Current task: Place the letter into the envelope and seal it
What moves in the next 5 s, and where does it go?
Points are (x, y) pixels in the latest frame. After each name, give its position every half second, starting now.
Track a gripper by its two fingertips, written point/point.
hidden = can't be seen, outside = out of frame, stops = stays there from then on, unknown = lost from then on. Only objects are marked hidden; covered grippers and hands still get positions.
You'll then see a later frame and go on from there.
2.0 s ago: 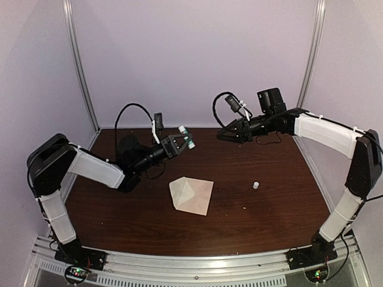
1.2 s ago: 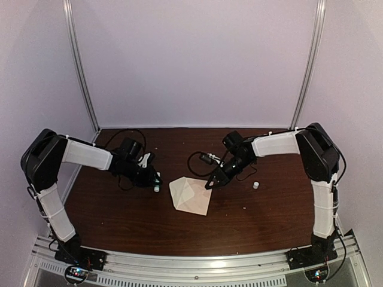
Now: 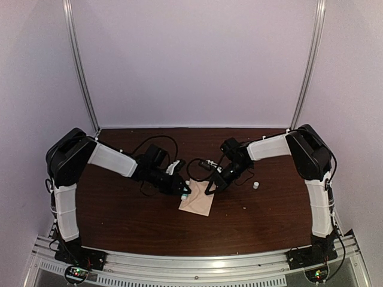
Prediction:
green and white glue stick: (186, 191) (186, 191) (187, 189) (189, 182) (192, 177) (193, 180) (193, 181) (192, 181) (190, 181) (189, 185) (189, 192)
robot's left gripper: (188, 193)/(190, 192) (189, 193)/(191, 192) (189, 193)/(191, 192) (188, 185)/(191, 185) (195, 180)/(197, 178) (195, 182)/(197, 181) (194, 182)/(197, 181) (194, 182)/(197, 181) (193, 178)/(195, 177) (191, 196)/(194, 195) (191, 201)/(193, 200)
robot's right gripper: (206, 194)/(207, 193) (201, 185)/(202, 185) (195, 186)/(195, 186) (196, 189)/(197, 189) (196, 189)/(197, 189) (199, 191)/(200, 191) (199, 183)/(200, 183) (200, 194)/(200, 194) stops

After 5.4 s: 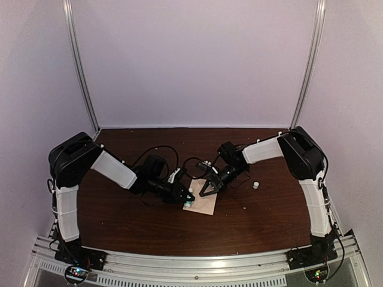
green and white glue stick: (189, 198) (189, 198) (190, 198) (190, 198) (194, 176) (195, 140) (195, 120) (196, 118) (197, 119) (197, 119) (203, 119)
robot's left gripper: (191, 201)/(194, 199) (192, 200)/(194, 199) (192, 200)/(194, 199) (192, 200)/(194, 199) (194, 188)/(196, 187) (199, 143)/(201, 144) (196, 115)/(198, 115) (202, 118)/(203, 119) (203, 119)/(203, 119) (200, 120)/(204, 119) (207, 117)/(209, 118)
robot's right gripper: (201, 195)/(202, 195) (201, 193)/(202, 193) (201, 192)/(202, 193) (201, 190)/(202, 190) (206, 177)/(207, 177) (233, 119)/(239, 111) (221, 136)/(221, 130) (204, 136)/(202, 132) (200, 134)/(199, 133) (201, 131)/(204, 129) (224, 131)/(226, 127)

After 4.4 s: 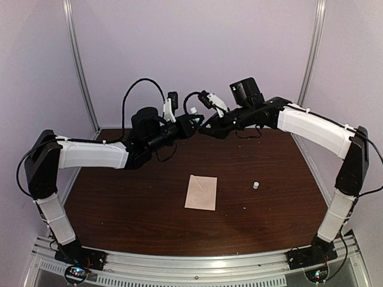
green and white glue stick: (196, 119) (202, 118) (207, 120) (207, 121) (207, 122) (204, 120) (204, 119) (206, 117) stops
robot's left gripper: (201, 119)/(203, 118) (207, 118)/(209, 118) (212, 118)/(212, 120) (213, 120)/(212, 122) (212, 119)/(213, 120) (207, 122)/(211, 121) (212, 120)/(213, 121) (211, 115)/(211, 117) stops
robot's right gripper: (201, 130)/(203, 128) (224, 129)/(226, 126) (215, 139)/(212, 136) (212, 137)/(210, 135) (209, 133)/(209, 131) (211, 131)/(217, 125) (219, 130)/(218, 126) (213, 137)/(210, 133) (212, 135)/(209, 132) (208, 133)/(207, 132) (210, 130)/(213, 128)

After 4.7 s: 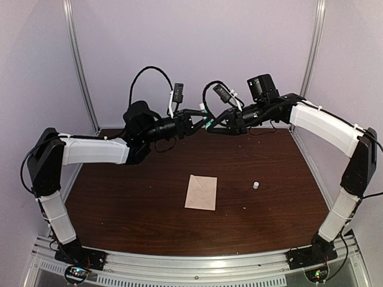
green and white glue stick: (206, 117) (210, 119) (213, 122) (214, 122) (215, 120) (209, 132) (210, 143) (214, 148) (215, 148) (216, 146) (220, 140)
robot's left gripper: (212, 116)/(212, 117) (213, 119)/(216, 119) (220, 122)/(221, 124) (220, 120)/(220, 123) (218, 117)/(221, 118) (208, 133)/(211, 134) (215, 147)/(216, 149) (218, 148)/(219, 150) (221, 149)/(221, 151) (221, 146)/(221, 149) (220, 145)/(221, 149)
robot's right gripper: (207, 131)/(207, 130) (215, 129)/(220, 125) (221, 133)/(219, 128) (217, 138)/(215, 136) (216, 132)/(218, 131) (242, 128)/(246, 125) (231, 141)/(230, 136) (215, 141)/(213, 137) (211, 139)/(210, 138) (213, 136)/(212, 135) (216, 130)/(215, 129)

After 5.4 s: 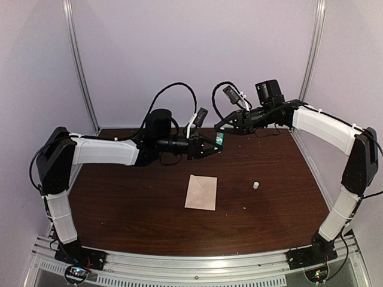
green and white glue stick: (220, 140) (216, 152) (208, 163) (204, 168) (204, 169) (204, 169) (204, 169) (204, 169) (208, 172) (212, 180) (215, 182)
small white cap: (256, 185) (256, 185) (256, 185) (256, 185) (256, 185) (256, 185) (256, 186) (256, 186) (241, 168) (228, 165) (223, 170)
robot's left gripper: (221, 147)/(222, 149) (215, 164)/(216, 165) (204, 176)/(206, 177) (203, 176)/(205, 177) (202, 177)/(205, 178) (202, 177)/(204, 178) (202, 177)/(205, 178) (202, 177)/(205, 178) (205, 180)/(206, 182) (210, 190)/(210, 192) (212, 190)/(212, 192)
robot's right gripper: (215, 130)/(215, 129) (247, 132)/(249, 128) (256, 180)/(259, 175) (256, 184)/(259, 179) (255, 184)/(257, 180) (254, 185)/(257, 181) (254, 185)/(257, 181) (255, 186)/(257, 183) (242, 165)/(243, 163) (230, 164)/(230, 163) (225, 170)/(224, 170)

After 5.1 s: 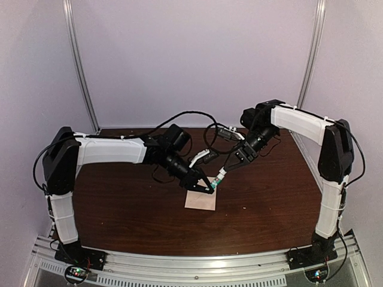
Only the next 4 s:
green and white glue stick: (216, 182) (217, 182) (218, 183) (218, 179) (212, 179) (197, 188) (183, 196) (178, 199) (178, 199)
small white cap: (223, 172) (223, 174) (223, 176) (222, 172) (216, 173) (202, 181) (188, 190) (183, 193) (183, 193)
robot's left gripper: (212, 190)/(213, 192) (214, 191)/(214, 192) (214, 191)/(215, 192) (215, 188)/(217, 190) (210, 186)/(212, 188) (177, 195)/(180, 197) (167, 199)/(177, 204) (166, 198)/(180, 204) unknown
robot's right gripper: (225, 171)/(225, 170) (227, 173)/(226, 173) (224, 176)/(224, 176) (222, 173)/(223, 173) (241, 149)/(245, 146) (260, 153)/(276, 143) (261, 150)/(277, 143) (262, 145)/(277, 138) unknown

